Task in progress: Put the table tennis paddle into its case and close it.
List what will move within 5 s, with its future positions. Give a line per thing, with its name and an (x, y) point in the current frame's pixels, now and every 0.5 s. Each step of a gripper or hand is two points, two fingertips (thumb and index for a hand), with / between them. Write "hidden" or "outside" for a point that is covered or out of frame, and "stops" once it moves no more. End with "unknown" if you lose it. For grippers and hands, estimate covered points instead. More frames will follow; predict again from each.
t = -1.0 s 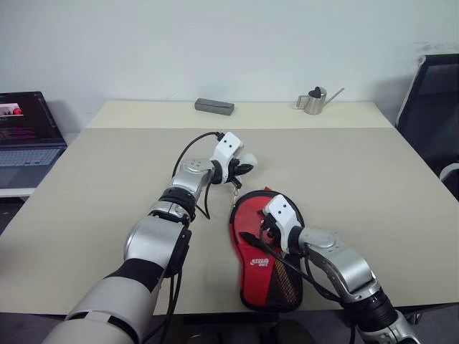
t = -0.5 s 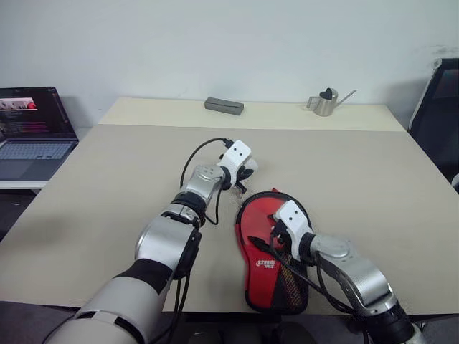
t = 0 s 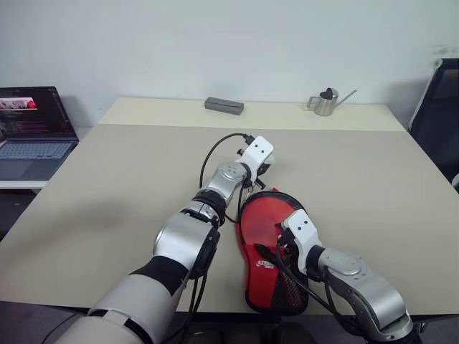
white plush zipper charm: (265, 161) (280, 160) (296, 167) (302, 179) (299, 179) (297, 180) (294, 179) stops
left gripper: (270, 165)/(264, 157) (286, 163)/(280, 155) (302, 170)/(296, 162) (306, 184)/(303, 174) (281, 181)/(273, 168) (256, 178)/(244, 162) (242, 182)/(229, 163) (276, 220)/(270, 193) (288, 235)/(283, 207) (288, 240)/(284, 212) (288, 241)/(284, 214)
right gripper: (254, 244)/(275, 224) (255, 244)/(277, 226) (256, 244)/(279, 227) (255, 244)/(278, 227) (257, 241)/(279, 224) (260, 238)/(280, 221) (270, 229)/(289, 212) (314, 200)/(330, 180) (320, 189)/(338, 170) (312, 180)/(330, 161) (296, 171)/(313, 153)
human hand on the left: outside (12, 221)/(25, 223) (2, 250)/(39, 261) (4, 280)/(42, 282) outside outside outside outside outside outside outside

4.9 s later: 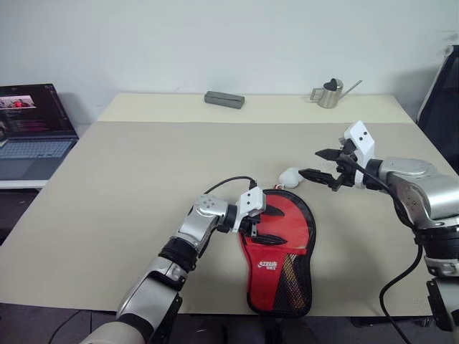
white plush zipper charm: (291, 178) (290, 180) (287, 180) (283, 179) (291, 181) (322, 199) (337, 248) (334, 291) (325, 318) (314, 337) (294, 332)
left gripper: (288, 242)/(285, 214) (287, 241)/(283, 214) (284, 243)/(280, 216) (280, 245)/(278, 219) (281, 247)/(280, 219) (282, 247)/(280, 221) (284, 249)/(284, 222) stops
right gripper: (298, 172)/(314, 153) (289, 167)/(307, 150) (280, 173)/(295, 160) (273, 181)/(285, 171) (287, 181)/(295, 176) (316, 200)/(325, 193) (335, 252)/(339, 241) (335, 297)/(333, 280) (328, 324)/(319, 305) (319, 327)/(303, 304) (302, 247)/(303, 226)

